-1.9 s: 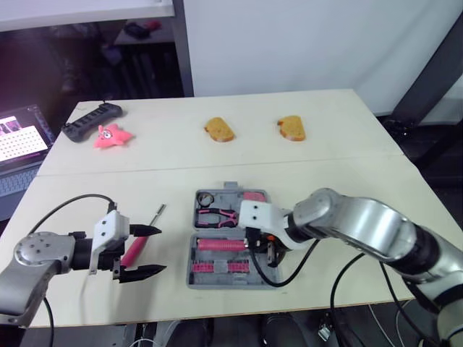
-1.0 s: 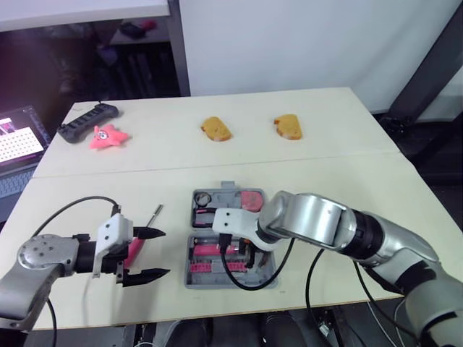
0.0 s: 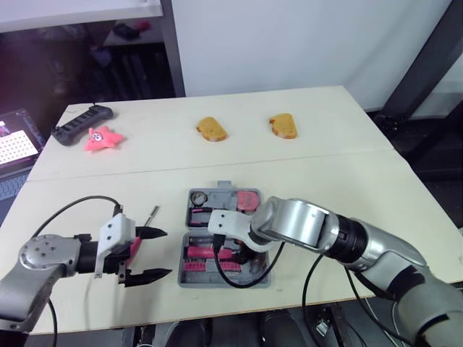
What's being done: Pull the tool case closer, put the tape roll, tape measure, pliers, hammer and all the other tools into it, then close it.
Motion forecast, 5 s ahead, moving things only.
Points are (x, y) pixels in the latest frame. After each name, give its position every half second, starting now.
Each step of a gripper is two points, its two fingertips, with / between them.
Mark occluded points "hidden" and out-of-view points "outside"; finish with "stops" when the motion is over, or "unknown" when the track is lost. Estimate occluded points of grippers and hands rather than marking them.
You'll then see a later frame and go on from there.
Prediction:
pink-handled hammer: (227, 254) (227, 254) (227, 254) (228, 256) (230, 259) (231, 262) (231, 263) (230, 264) (230, 266) stops
pink-handled screwdriver: (137, 239) (138, 239) (138, 239) (140, 241) (142, 244) (144, 247) (143, 247) (143, 247) (143, 249) (143, 253) (139, 248)
grey tool case: (225, 237) (226, 237) (226, 237) (227, 240) (228, 243) (229, 247) (229, 248) (228, 248) stops
left gripper: (168, 234)/(172, 270) (169, 233)/(173, 270) (168, 233)/(173, 270) (168, 233)/(172, 270) (167, 234)/(172, 270) (167, 234)/(171, 270) (166, 236)/(169, 272) (165, 236)/(168, 272) (164, 235)/(166, 271) (161, 237)/(163, 273) (163, 239)/(166, 275)
right gripper: (234, 250)/(233, 260) (223, 247)/(222, 251) (225, 246)/(225, 249) (226, 249)/(226, 252) (226, 253)/(226, 256) (227, 256)/(227, 260) (227, 256)/(227, 259) (226, 256)/(226, 260) (227, 260)/(227, 264) (227, 265)/(227, 269) (230, 259)/(230, 263)

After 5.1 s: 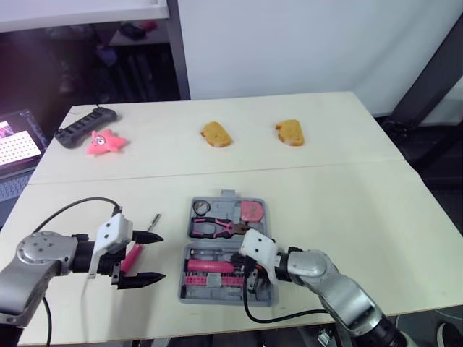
pink-handled hammer: (229, 267) (228, 267) (228, 264) (227, 262) (225, 261) stops
grey tool case: (228, 250) (227, 250) (227, 247) (226, 245) stops
left gripper: (164, 240)/(166, 275) (164, 237)/(167, 272) (164, 238)/(167, 272) (164, 239)/(167, 274) (164, 240)/(168, 275) (164, 240)/(168, 275) (165, 241)/(169, 276) (141, 237)/(149, 268) (93, 240)/(108, 264) (85, 241)/(104, 260) (109, 238)/(128, 253)
right gripper: (231, 257)/(231, 261) (230, 258)/(230, 262) (222, 262)/(222, 266) (221, 260)/(221, 264) (222, 256)/(222, 260) (222, 258)/(222, 262) (218, 260)/(218, 264) (267, 253)/(265, 258) (341, 259)/(327, 276) (346, 252)/(328, 280) (308, 231)/(295, 263)

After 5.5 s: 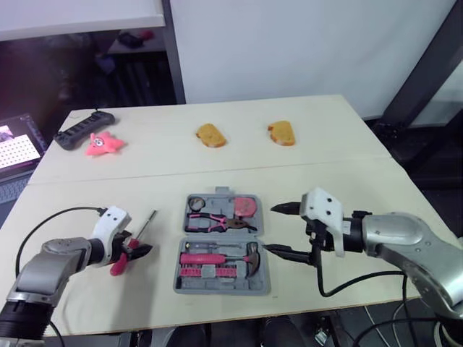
pink-handled screwdriver: (133, 244) (130, 247) (135, 245) (160, 258) (195, 283) (211, 279) (214, 280) (216, 283) (220, 281) stops
left gripper: (132, 234)/(153, 247) (131, 241)/(139, 247) (137, 240)/(141, 246) (159, 253)/(163, 261) (191, 278)/(193, 287) (207, 275)/(208, 285) (210, 276)/(212, 286) (211, 278)/(212, 289) (213, 276)/(214, 288) (215, 278)/(216, 287) (215, 278)/(217, 282)
right gripper: (271, 210)/(263, 247) (262, 208)/(255, 247) (262, 207)/(253, 244) (264, 209)/(257, 247) (267, 214)/(263, 253) (271, 228)/(269, 268) (273, 232)/(273, 273) (274, 232)/(273, 273) (275, 232)/(273, 273) (275, 232)/(273, 272) (277, 229)/(274, 268)

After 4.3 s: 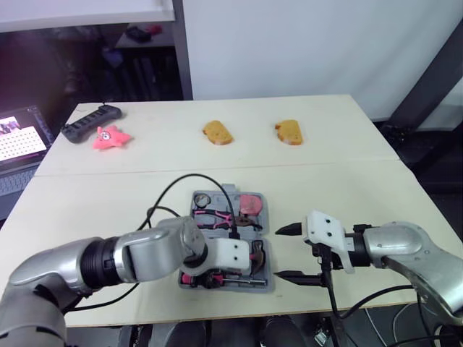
pink-handled hammer: (227, 256) (226, 256) (226, 256) (226, 257) (225, 257) (224, 257) (224, 257) (224, 260) (221, 275) (220, 283) (222, 282)
pink-handled screwdriver: (222, 280) (221, 280) (221, 280) (221, 281) (220, 281) (220, 282) (219, 282) (220, 286) (218, 304) (218, 314) (221, 312)
grey tool case: (228, 241) (227, 241) (227, 241) (227, 241) (226, 242) (225, 242) (224, 242) (224, 245) (221, 259) (220, 267) (222, 266)
left gripper: (215, 275)/(216, 287) (215, 282)/(218, 286) (216, 271)/(216, 275) (217, 272)/(219, 276) (208, 260)/(209, 263) (195, 244)/(196, 247) (182, 228)/(183, 231) (189, 235)/(190, 237) (183, 251)/(184, 253) (182, 259)/(182, 262) (183, 262)/(183, 264)
right gripper: (275, 233)/(273, 273) (276, 231)/(273, 270) (280, 227)/(275, 265) (281, 229)/(275, 266) (280, 231)/(275, 258) (277, 231)/(275, 247) (275, 232)/(275, 236) (258, 236)/(258, 239) (256, 246)/(256, 250) (256, 251)/(256, 255) (260, 246)/(260, 249)

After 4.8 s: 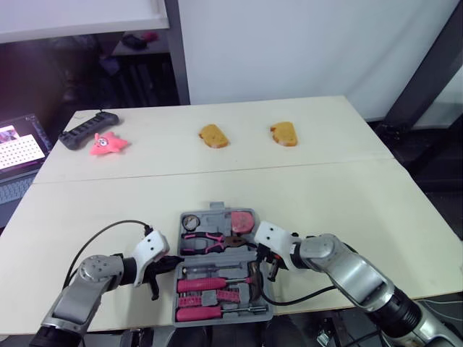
grey tool case: (222, 266) (222, 266) (223, 265) (223, 265) (222, 265) (220, 265) (218, 264) (215, 263) (214, 265) (215, 276) (218, 286)
left gripper: (184, 258)/(184, 260) (181, 267)/(182, 269) (178, 275)/(179, 278) (190, 283)/(190, 286) (202, 290)/(202, 293) (200, 291)/(201, 293) (197, 290)/(198, 293) (190, 286)/(190, 289) (158, 277)/(159, 280) (132, 281)/(132, 284) (130, 280)/(130, 283)
right gripper: (258, 250)/(258, 254) (262, 240)/(263, 243) (267, 229)/(268, 232) (262, 223)/(260, 226) (253, 220)/(248, 222) (244, 225)/(233, 221) (244, 221)/(232, 215) (244, 217)/(234, 216) (249, 213)/(238, 223) (275, 222)/(266, 250) (307, 233)/(302, 271)

